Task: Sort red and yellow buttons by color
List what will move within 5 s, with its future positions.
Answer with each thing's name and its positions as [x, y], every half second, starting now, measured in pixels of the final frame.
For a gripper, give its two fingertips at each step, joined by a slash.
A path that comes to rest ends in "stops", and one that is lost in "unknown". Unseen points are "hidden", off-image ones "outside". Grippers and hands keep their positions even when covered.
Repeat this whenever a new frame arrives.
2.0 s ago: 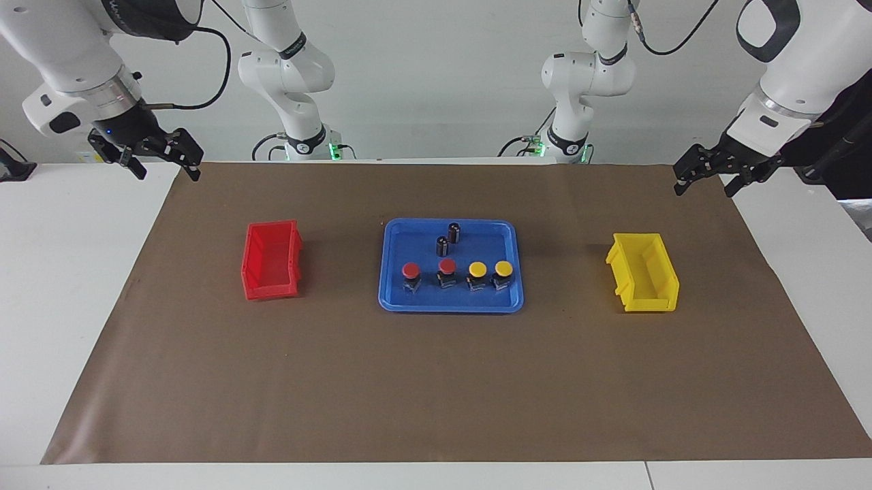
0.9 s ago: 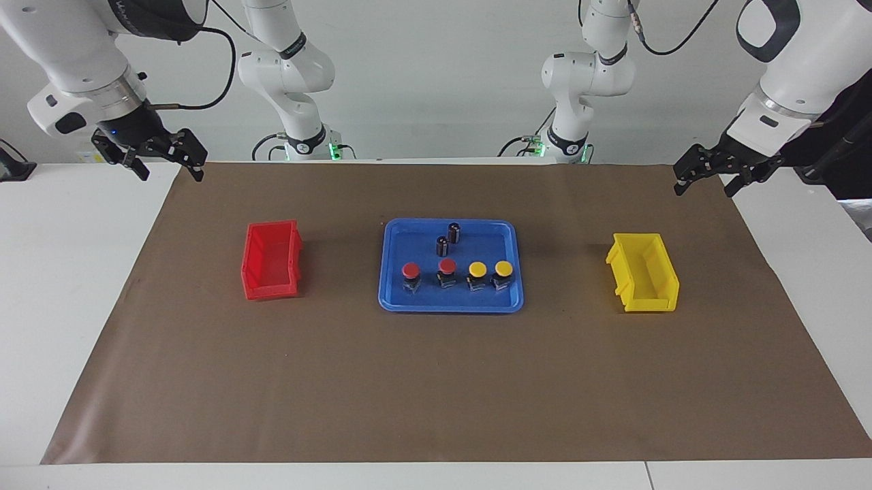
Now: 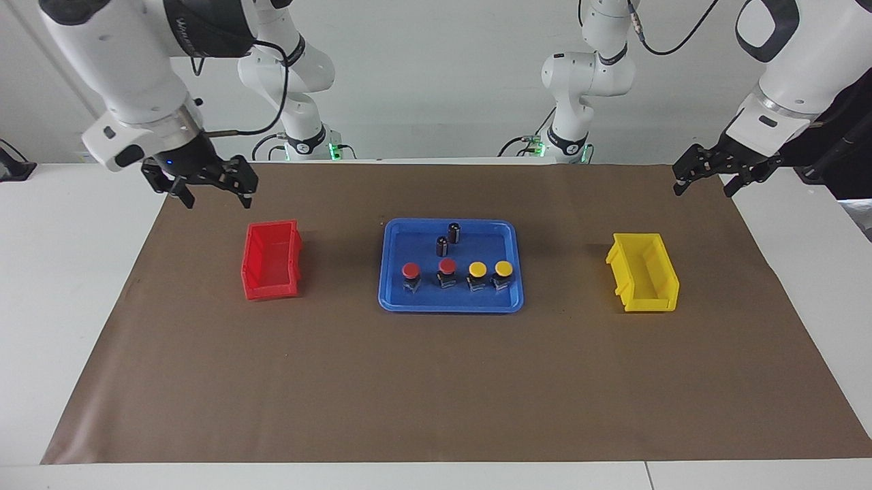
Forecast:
red push button: [411, 276] [411, 276] [411, 276] [411, 276] [411, 276] [411, 276] [399, 274] [309, 257] [252, 245] [260, 243] [268, 242]
robot's left gripper: [680, 192]/[727, 193] [680, 192]/[727, 193] [689, 191]/[735, 191] [689, 191]/[735, 191] [689, 192]/[735, 191] [690, 193]/[734, 190] [697, 195]/[740, 189] [670, 199]/[713, 192] [526, 215]/[566, 208] [492, 244]/[526, 239] [492, 265]/[521, 259]
robot's right gripper: [192, 204]/[246, 204] [339, 263]/[385, 266] [389, 276]/[429, 281] [392, 281]/[427, 284] [397, 277]/[428, 280] [400, 278]/[422, 279] [395, 276]/[412, 277] [282, 250]/[302, 249] [236, 244]/[255, 242] [248, 242]/[266, 240] [258, 243]/[275, 241]

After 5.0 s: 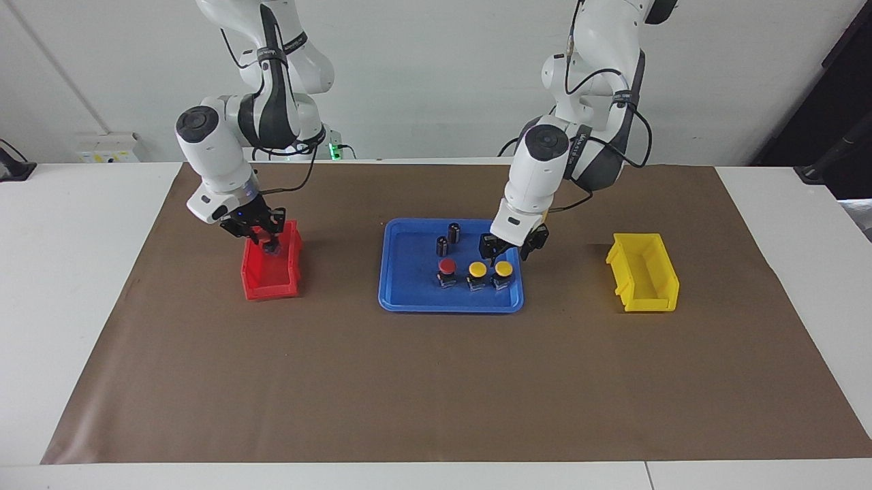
yellow push button: [503, 275] [503, 275] [503, 275] [528, 264] [553, 252] [634, 245] [671, 240] [655, 247] [642, 260] stops
robot's left gripper: [492, 265]/[521, 259] [492, 277]/[522, 270] [489, 274]/[517, 267] [496, 274]/[511, 270] [543, 249]/[559, 243] [676, 237]/[692, 231] [667, 239]/[681, 232] [653, 246]/[668, 241] [638, 256]/[654, 255] stops
robot's right gripper: [258, 243]/[275, 241] [266, 247]/[283, 245] [265, 246]/[283, 244] [259, 244]/[282, 241] [266, 242]/[300, 239] [394, 252]/[430, 253] [435, 269]/[469, 271] [430, 272]/[462, 274] [430, 272]/[459, 274] [432, 271]/[458, 272] [439, 269]/[456, 270]

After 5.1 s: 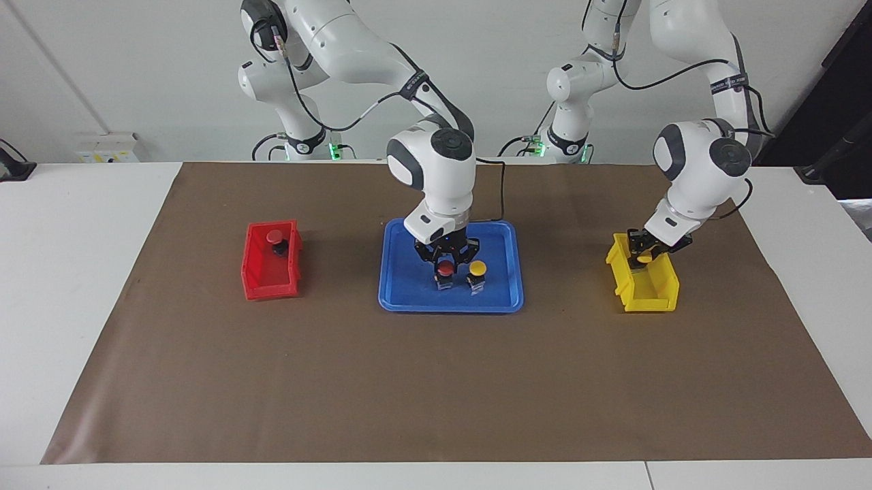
red push button: [444, 275] [338, 256] [261, 255] [260, 260] [267, 265] stops
yellow push button: [477, 276] [477, 276] [477, 276] [477, 276] [477, 276] [478, 276] [493, 272] [552, 269] [642, 277] [663, 276] [647, 279]
robot's left gripper: [635, 257]/[651, 258] [633, 257]/[658, 257] [624, 243]/[660, 238] [502, 261]/[530, 244] [482, 280]/[502, 258] [466, 280]/[484, 261] [477, 277]/[486, 266] [566, 271]/[576, 258] [653, 279]/[660, 265] [663, 277]/[675, 267] [647, 280]/[657, 271]
robot's right gripper: [437, 271]/[454, 271] [337, 250]/[357, 249] [237, 249]/[256, 245] [249, 255]/[267, 252] [255, 261]/[272, 258] [259, 262]/[276, 260] [253, 263]/[277, 259] [242, 250]/[270, 244] [176, 176]/[227, 172] [146, 172]/[198, 171] [147, 180]/[199, 179]

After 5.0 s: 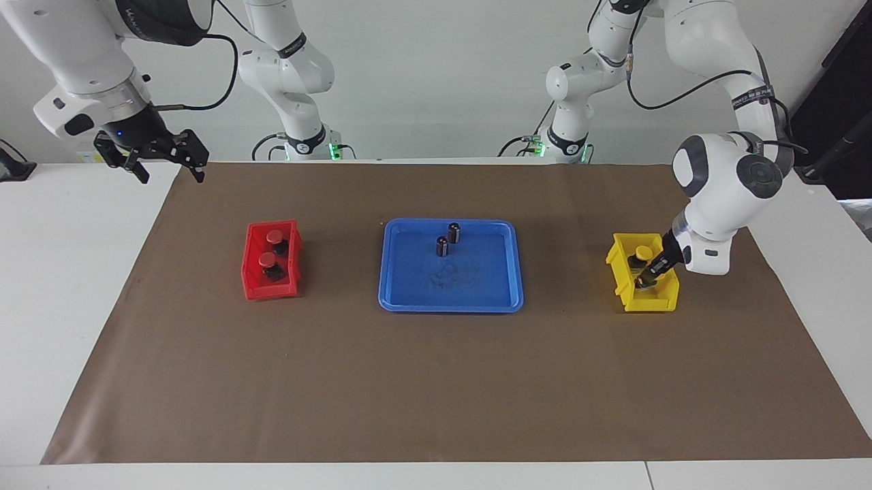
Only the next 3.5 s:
robot's left gripper: [647, 280]/[657, 271] [652, 281]/[662, 272] [645, 286]/[655, 277] [644, 286]/[657, 275] [649, 281]/[670, 263] [654, 261]/[687, 245] [676, 189]/[722, 183] [675, 184]/[722, 179]

